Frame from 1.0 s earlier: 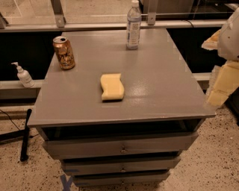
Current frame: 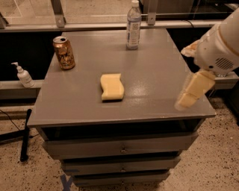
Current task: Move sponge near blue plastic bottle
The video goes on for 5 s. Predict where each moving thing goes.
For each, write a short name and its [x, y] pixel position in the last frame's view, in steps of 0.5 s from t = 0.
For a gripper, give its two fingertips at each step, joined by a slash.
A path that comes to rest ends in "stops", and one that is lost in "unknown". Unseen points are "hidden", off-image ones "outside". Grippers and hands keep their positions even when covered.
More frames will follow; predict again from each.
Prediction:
yellow sponge: [112, 87] [112, 87] [112, 87] [112, 87] [112, 87] [110, 90] [115, 85] [121, 77] [127, 68] [132, 63] [139, 51]
robot gripper: [178, 107]/[182, 53] [142, 100]/[154, 54] [114, 98]/[133, 58] [104, 104]/[124, 67] [100, 107]/[119, 76] [103, 102]/[117, 80] [110, 94]/[120, 76] [118, 86]/[127, 69] [126, 77]/[133, 62] [130, 72]/[137, 56] [136, 60]/[144, 45]

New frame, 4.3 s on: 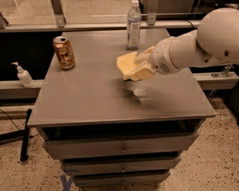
yellow sponge: [129, 66] [137, 55] [144, 43] [150, 35] [154, 35] [153, 36] [151, 37] [149, 39] [147, 43] [146, 47] [146, 47]
robot gripper: [128, 76]/[135, 60] [134, 64]/[142, 49] [141, 52]/[149, 38] [146, 44]/[155, 31] [149, 43]/[158, 31] [148, 43]/[157, 32] [146, 44]/[155, 33] [143, 47]/[155, 32] [141, 53]/[160, 29] [140, 58]/[164, 27] [149, 57]/[172, 25]

